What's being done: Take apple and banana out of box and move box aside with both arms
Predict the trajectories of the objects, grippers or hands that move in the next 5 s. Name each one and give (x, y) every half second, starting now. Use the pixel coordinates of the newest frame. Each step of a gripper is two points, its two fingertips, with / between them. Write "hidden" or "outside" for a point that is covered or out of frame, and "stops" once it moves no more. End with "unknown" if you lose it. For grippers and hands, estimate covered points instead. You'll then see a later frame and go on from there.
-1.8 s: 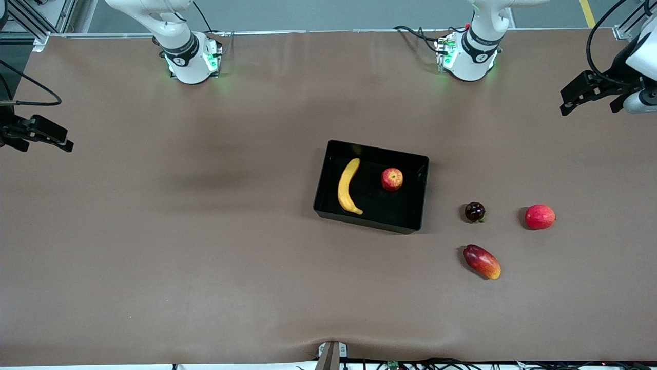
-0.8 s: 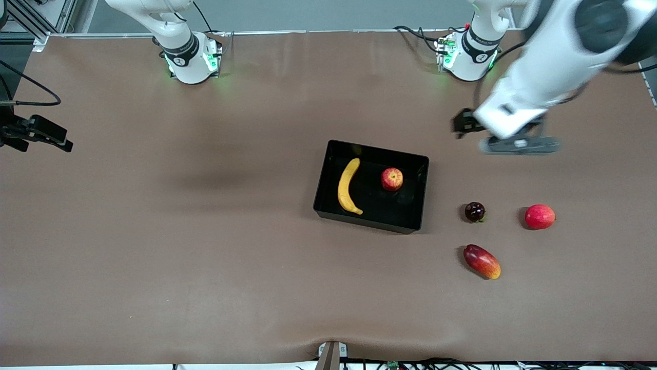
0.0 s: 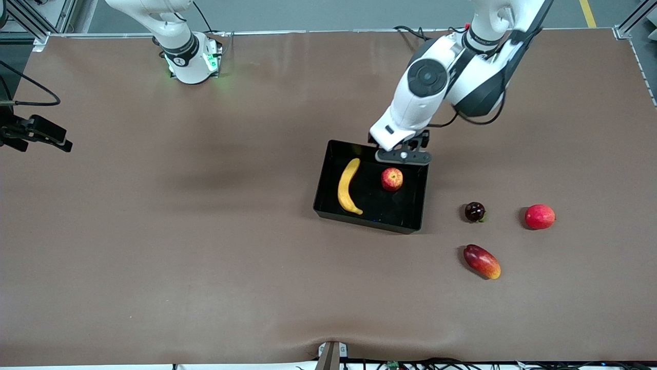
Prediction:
red-yellow apple: (392, 179) (392, 179) (392, 179) (394, 180) (409, 185) (429, 192) (471, 208) (517, 227) (524, 233) stops
robot's left gripper: (378, 146)/(409, 149) (377, 162)/(406, 165) (375, 168)/(403, 168) (381, 174)/(406, 174) (381, 180)/(401, 181) (399, 186)/(423, 188) (467, 206)/(494, 211) (512, 216)/(538, 220) (516, 227)/(541, 230) (512, 225)/(537, 228) (512, 228)/(535, 231)

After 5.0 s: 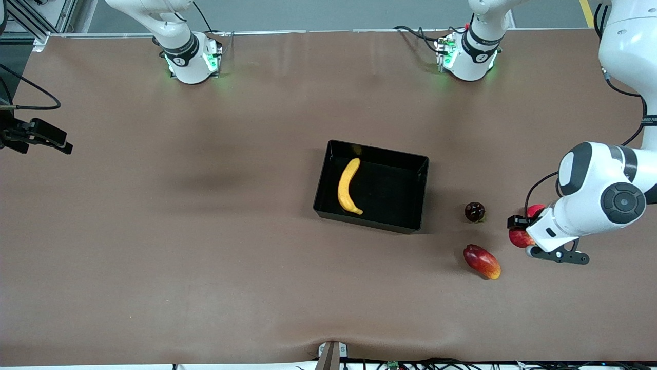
red-yellow apple: (520, 236) (524, 241) (525, 250) (525, 256) stops
yellow banana: (348, 187) (348, 187) (348, 187) (348, 187) (348, 187) (348, 187) (348, 187) (348, 187) (348, 187) (352, 189) (363, 193)
robot's left gripper: (513, 228)/(536, 231) (515, 233)/(539, 236) (511, 244)/(534, 249) (516, 250)/(538, 254) (519, 255)/(552, 261) (463, 220)/(497, 224) (385, 188)/(417, 191) (345, 183)/(374, 184) (334, 186)/(359, 186) (341, 189)/(351, 189) (348, 192)/(359, 192)
robot's right gripper: (29, 149)/(69, 150) (29, 149)/(69, 150) (29, 150)/(70, 151) (29, 150)/(70, 151) (29, 150)/(70, 151) (29, 151)/(70, 151) (29, 151)/(70, 151) (34, 154)/(73, 154) (34, 154)/(73, 155) (43, 160)/(81, 161) (57, 166)/(94, 167)

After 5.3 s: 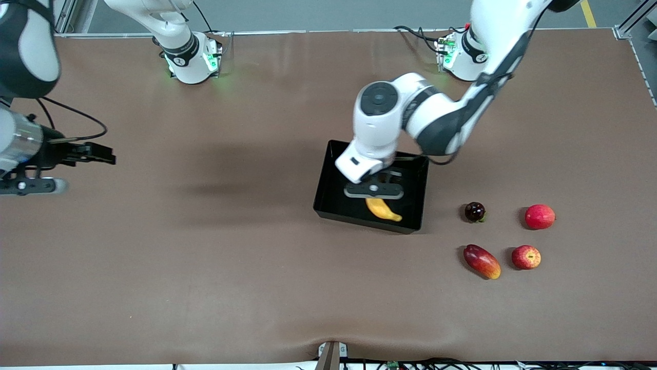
yellow banana: (378, 196) (441, 212) (485, 222) (505, 225) stops
black box: (372, 187) (372, 187) (372, 187) (372, 187) (373, 188) (371, 188) (312, 198) (254, 207) (195, 215) (151, 207) (147, 197)
robot's left gripper: (364, 191)/(376, 191) (437, 204)/(450, 208) (492, 207)/(504, 214) (506, 213)/(516, 220) (493, 216)/(502, 222) (497, 216)/(506, 222) (496, 215)/(514, 227) (496, 215)/(526, 227) (503, 201)/(540, 206) (539, 173)/(585, 172) (548, 147)/(598, 147)
robot's right gripper: (76, 162)/(112, 160) (139, 165)/(174, 162) (230, 178)/(262, 179) (302, 174)/(329, 177) (314, 178)/(331, 180) (323, 181)/(324, 181) (293, 189)/(294, 189) (222, 203)/(223, 203) (139, 209)/(141, 210) (98, 204)/(100, 204) (100, 201)/(101, 201)

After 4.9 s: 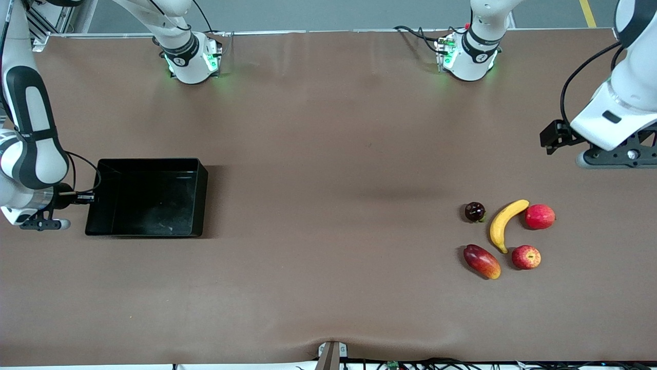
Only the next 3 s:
robot's left gripper: (549, 151)/(599, 150) (555, 128)/(602, 127) (548, 110)/(592, 109) (559, 105)/(604, 102) (554, 111)/(599, 108) stops
robot's right gripper: (99, 200)/(100, 200) (80, 216)/(96, 214) (39, 247)/(75, 238) (48, 194)/(85, 188) (54, 139)/(96, 136) (46, 129)/(89, 126) (32, 139)/(74, 137)

